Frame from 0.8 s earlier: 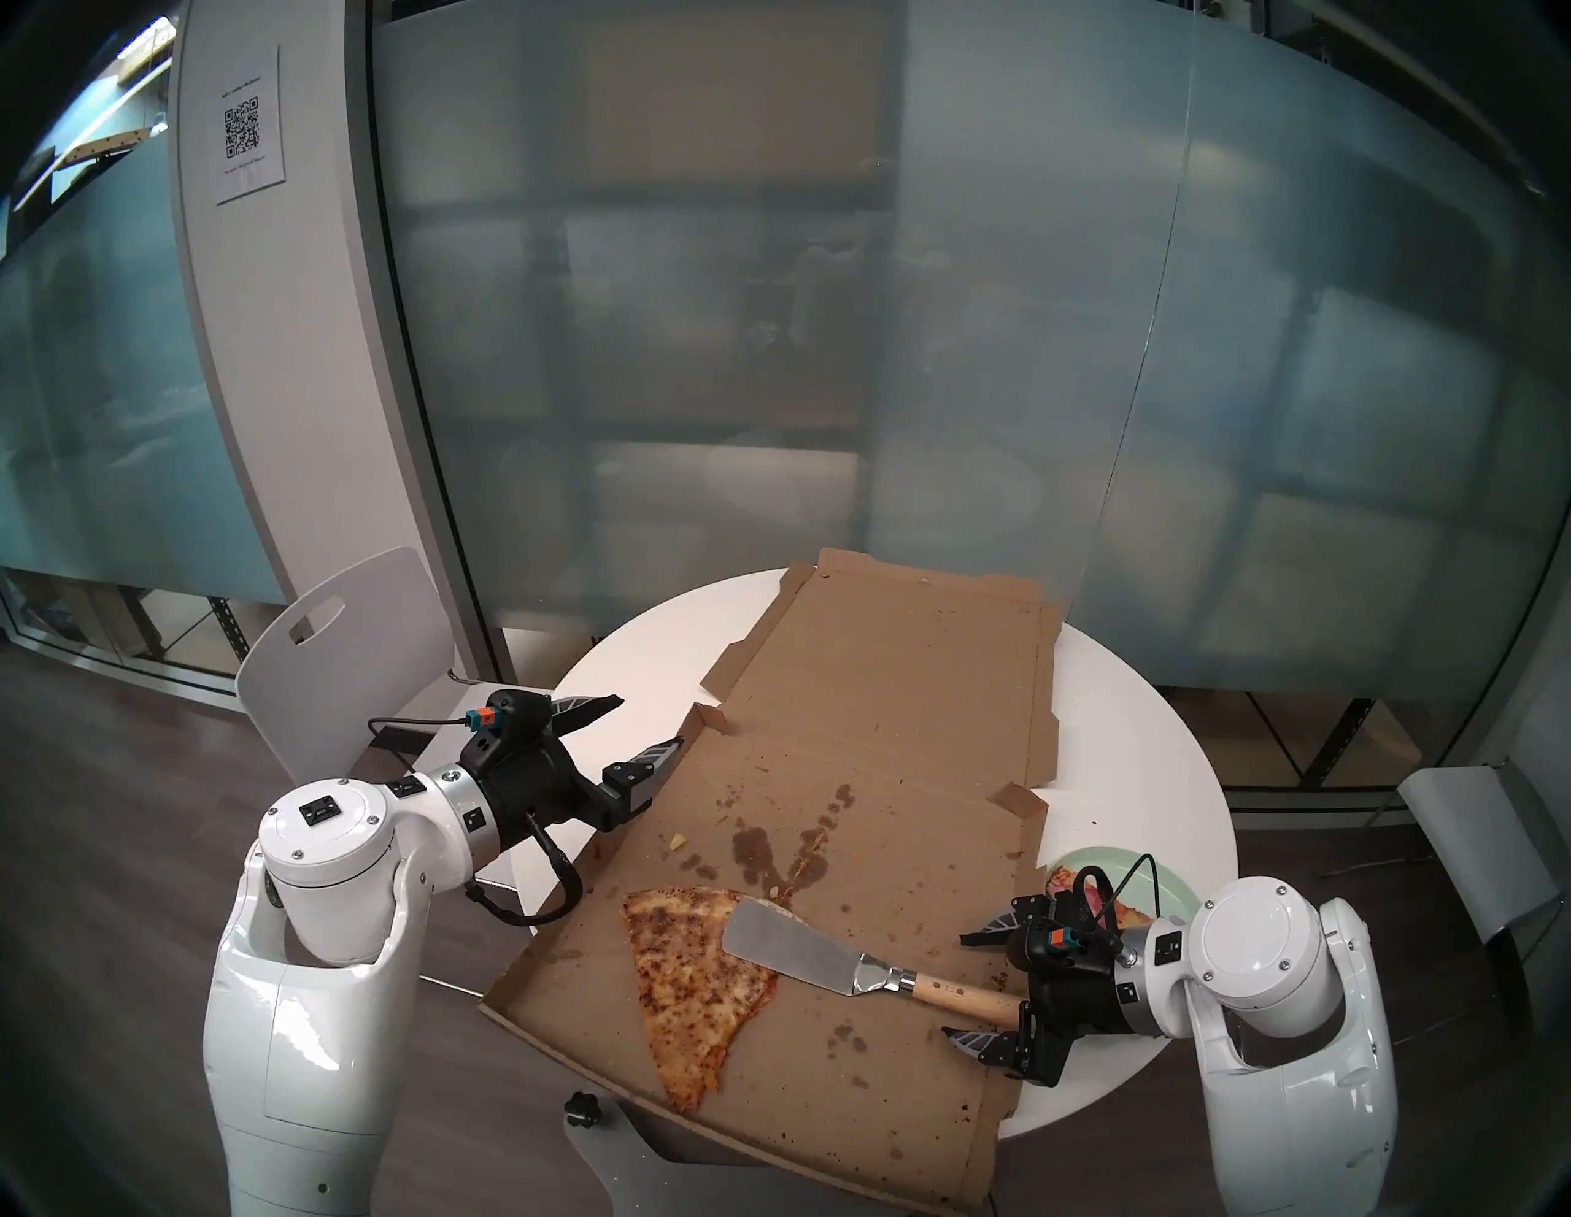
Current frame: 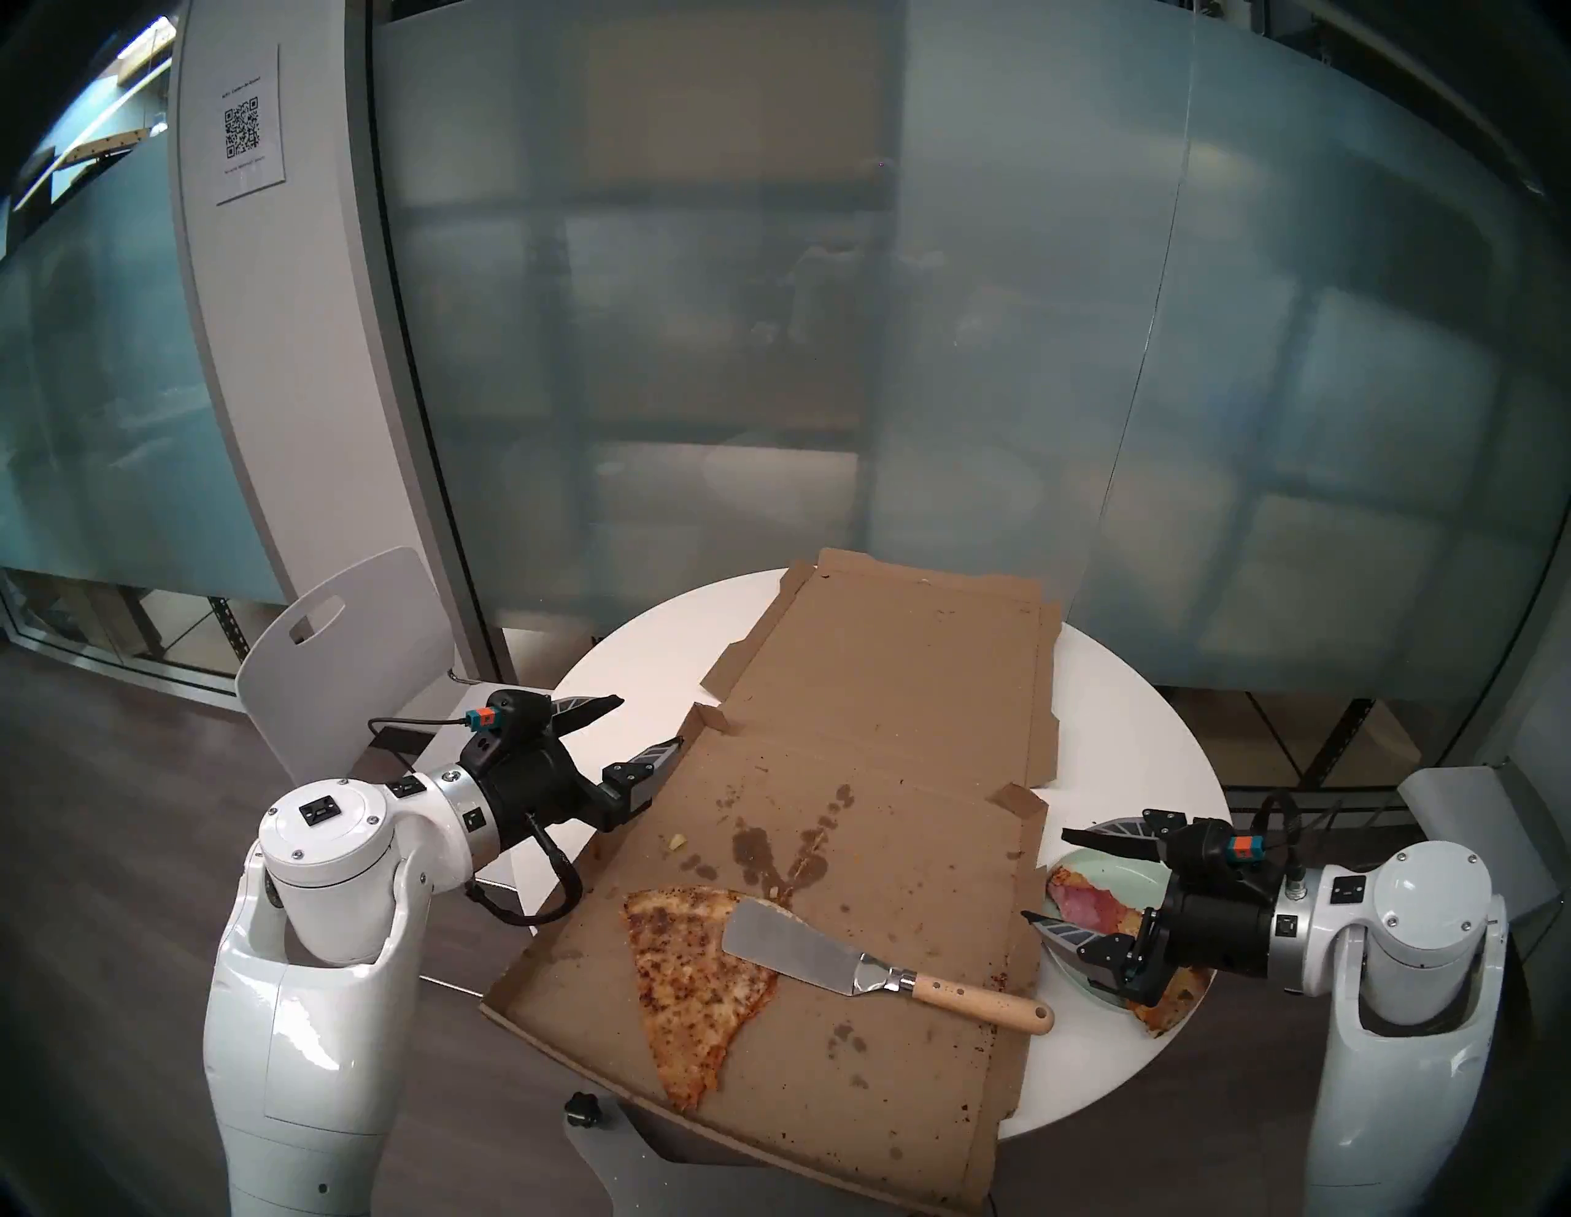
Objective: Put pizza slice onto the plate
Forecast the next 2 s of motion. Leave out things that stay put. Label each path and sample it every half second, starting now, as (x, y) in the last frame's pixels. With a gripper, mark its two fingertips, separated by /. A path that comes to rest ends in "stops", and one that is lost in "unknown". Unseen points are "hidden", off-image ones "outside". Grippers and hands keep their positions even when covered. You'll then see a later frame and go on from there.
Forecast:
robot's right gripper: (1069, 837)/(1029, 909) (1139, 777)/(1088, 832) (1147, 750)/(1091, 798) stops

